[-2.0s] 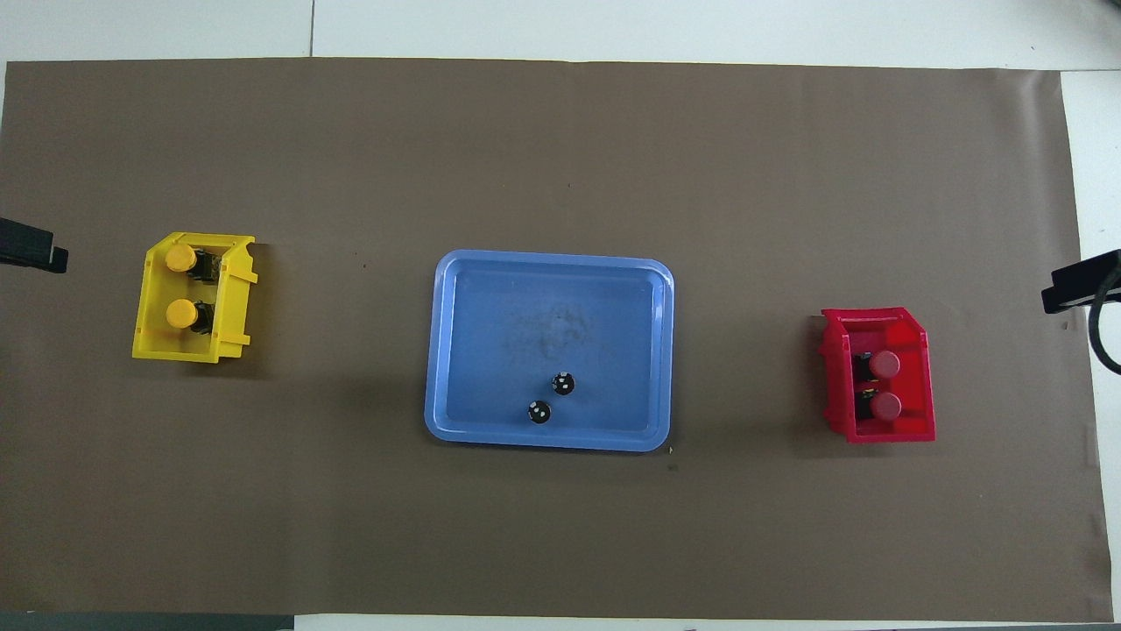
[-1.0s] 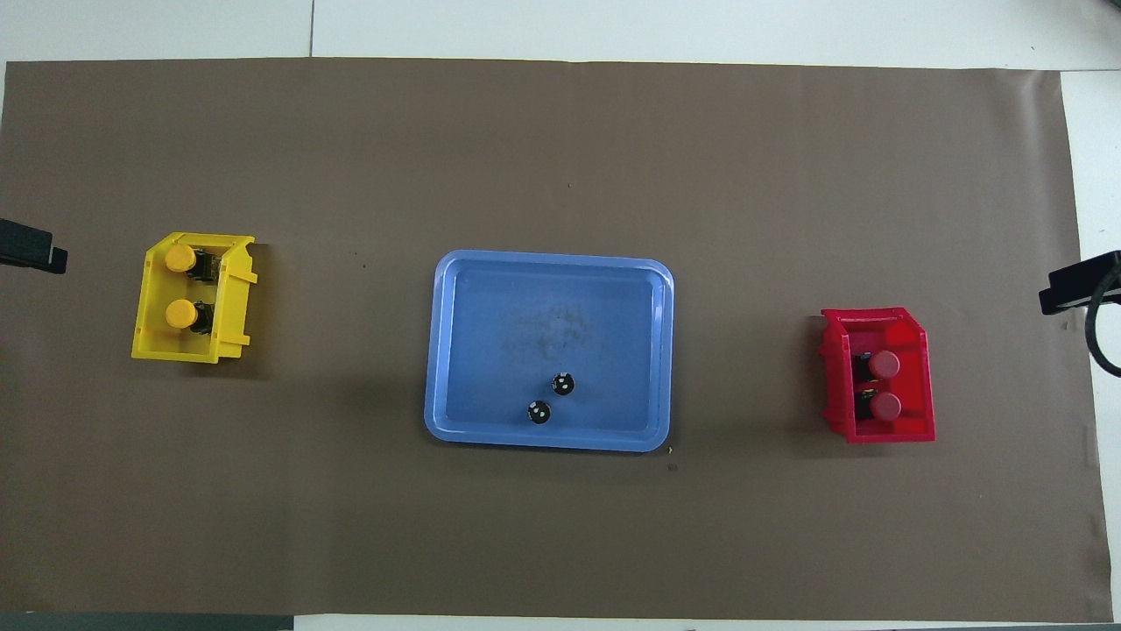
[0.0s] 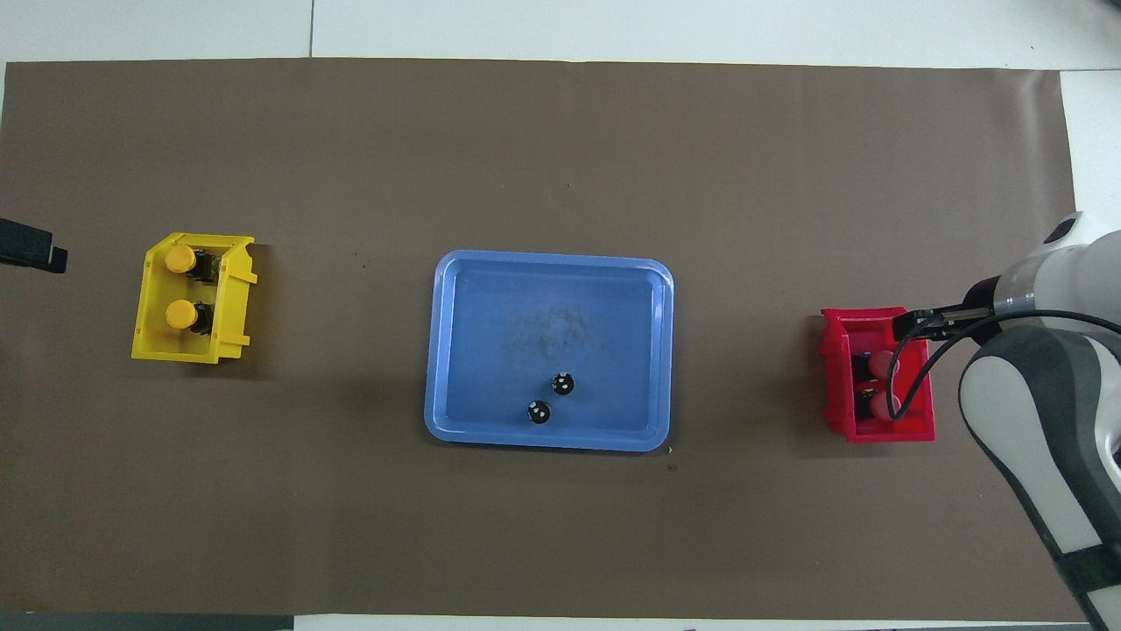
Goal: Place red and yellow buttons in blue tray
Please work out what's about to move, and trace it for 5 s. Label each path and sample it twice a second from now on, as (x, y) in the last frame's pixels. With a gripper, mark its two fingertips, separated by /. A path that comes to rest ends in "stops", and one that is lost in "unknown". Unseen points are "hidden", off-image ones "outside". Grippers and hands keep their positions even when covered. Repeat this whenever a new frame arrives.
red button: (878, 365) (878, 365) (878, 365) (878, 365) (878, 365) (866, 354) (821, 309) (777, 265) hidden hidden hidden
robot's left gripper: (53, 259)/outside (53, 260)/outside (53, 260)/outside (53, 260)/outside (53, 260)/outside (63, 260)/outside (63, 260)/outside (69, 265)/outside (135, 288)/(58, 289) (182, 266)/(123, 266) (189, 256)/(134, 257)
robot's right gripper: (943, 329)/(895, 333) (921, 340)/(880, 342) (909, 351)/(870, 354) (905, 356)/(868, 358) (902, 359)/(867, 362) (898, 360)/(869, 363) (923, 322)/(892, 326) (776, 254)/(742, 256) (586, 289)/(557, 289) (579, 304)/(550, 304) (586, 302)/(548, 300)

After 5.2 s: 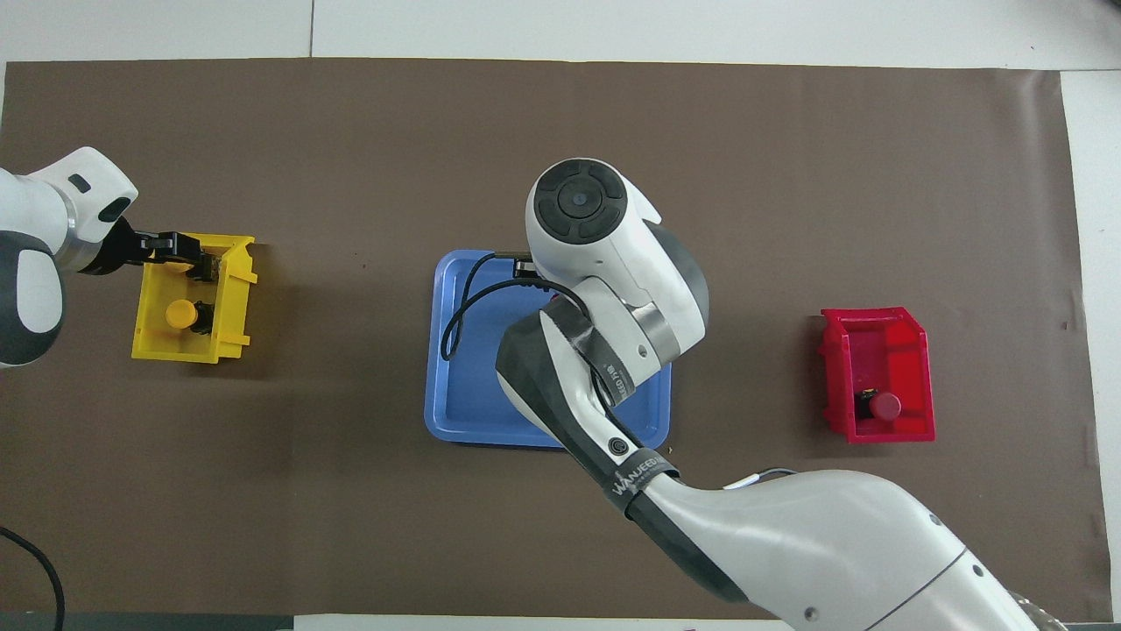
red button: (879, 405) hidden (879, 405) (879, 405) (879, 405) (879, 401) (871, 370) (813, 316) (786, 285) (832, 279) (817, 282)
yellow button: (191, 261) (191, 261) (191, 261) (191, 261) (191, 261) (190, 264) (170, 259) (196, 250) (354, 278) (468, 315) (506, 322)
robot's left gripper: (192, 254)/(137, 255) (195, 253)/(141, 254) (199, 253)/(146, 254) (203, 256)/(150, 257) (200, 258)/(158, 259) (191, 256)/(162, 257) (165, 251)/(134, 252) (167, 231)/(131, 232) (364, 265)/(331, 269) (501, 308)/(471, 313) (515, 310)/(487, 315)
robot's right gripper: (600, 287)/(550, 283) (793, 269)/(734, 268) (940, 360)/(885, 367) (914, 385)/(869, 390) (905, 398)/(862, 403) (900, 405)/(871, 408) (908, 372)/(878, 378) (815, 300)/(781, 302) (811, 286)/(779, 287) (857, 278)/(825, 279) (853, 279)/(821, 281)

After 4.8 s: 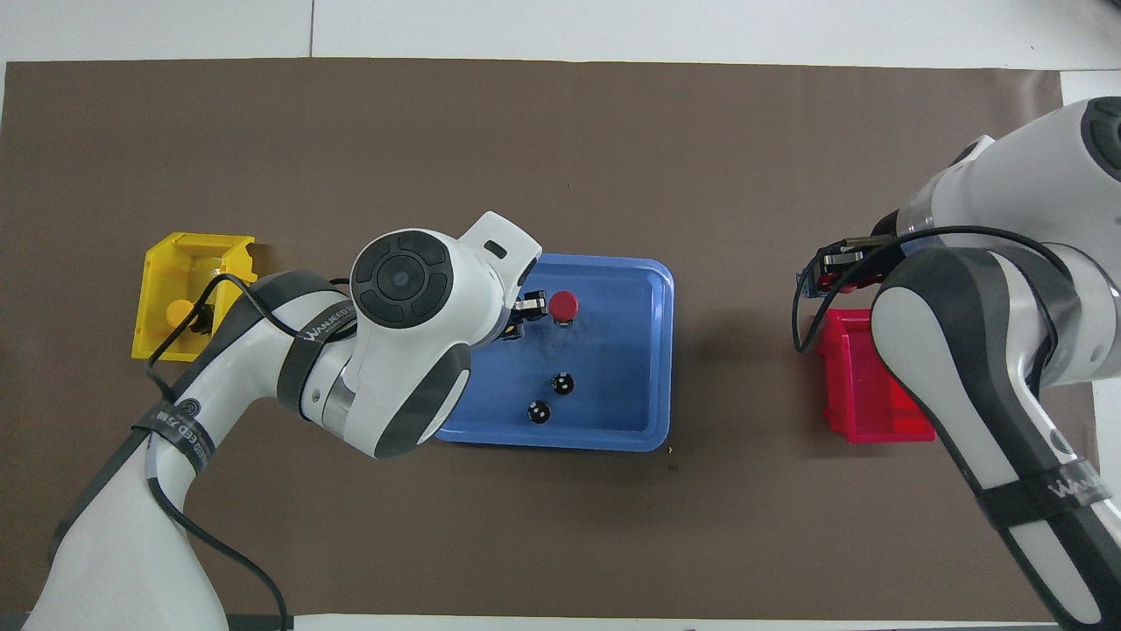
red button: (827, 280) (807, 283) (777, 288) (714, 296) hidden hidden hidden hidden (622, 317) stops
yellow button: (189, 315) (189, 315) (189, 315) (189, 315) (189, 315) (189, 315) (189, 315) (189, 315) (182, 317) (197, 292) (379, 300)
robot's left gripper: (514, 313)/(485, 318) (515, 305)/(487, 310) (524, 301)/(468, 312) (432, 283)/(360, 301) (194, 263)/(117, 270) (179, 291)/(112, 295) (196, 300)/(143, 302) (200, 308)/(150, 311) (186, 308)/(157, 309) (206, 269)/(170, 273) (399, 284)/(369, 286)
robot's right gripper: (854, 279)/(822, 281) (844, 279)/(812, 280) (795, 291)/(763, 291) (746, 291)/(714, 288) (662, 312)/(631, 308) (637, 322)/(607, 319) (640, 322)/(610, 320) (641, 318)/(612, 317) (651, 293)/(603, 289) (850, 235)/(767, 221) (1016, 255)/(918, 239)

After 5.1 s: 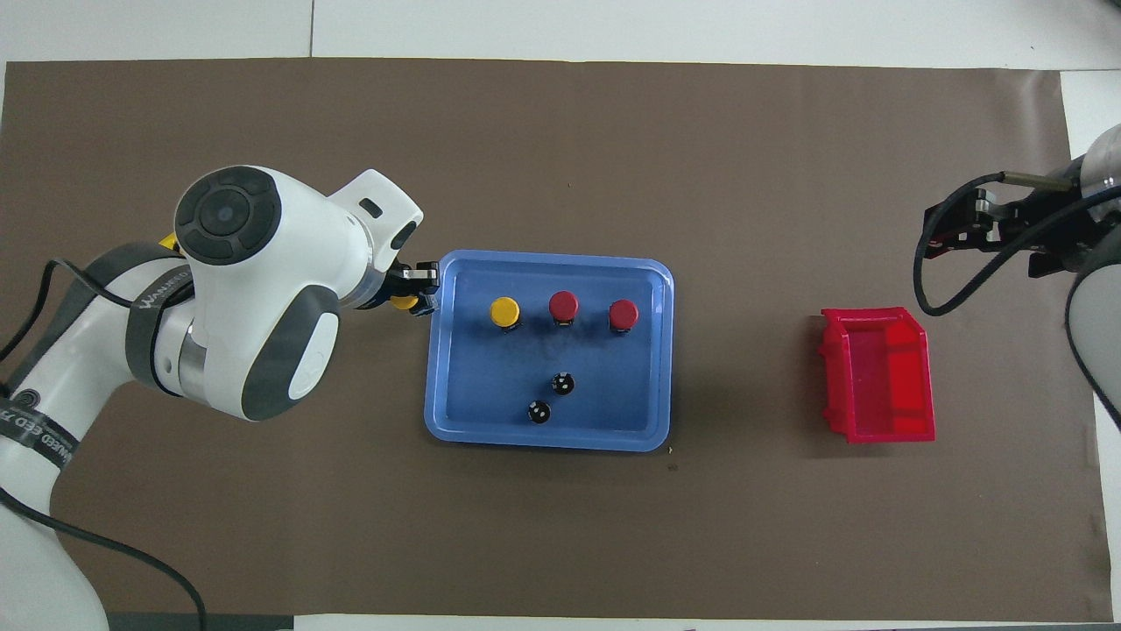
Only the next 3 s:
yellow button: (412, 301) (447, 306) (455, 317) stops
robot's left gripper: (414, 286)/(385, 288) (453, 289)/(424, 292) (456, 303)/(428, 305) (465, 305)/(430, 307) (458, 295)/(390, 301) (303, 263)/(223, 266) (106, 272)/(16, 273)
robot's right gripper: (1030, 263)/(931, 247) outside/(1020, 284) outside/(1047, 307) stops

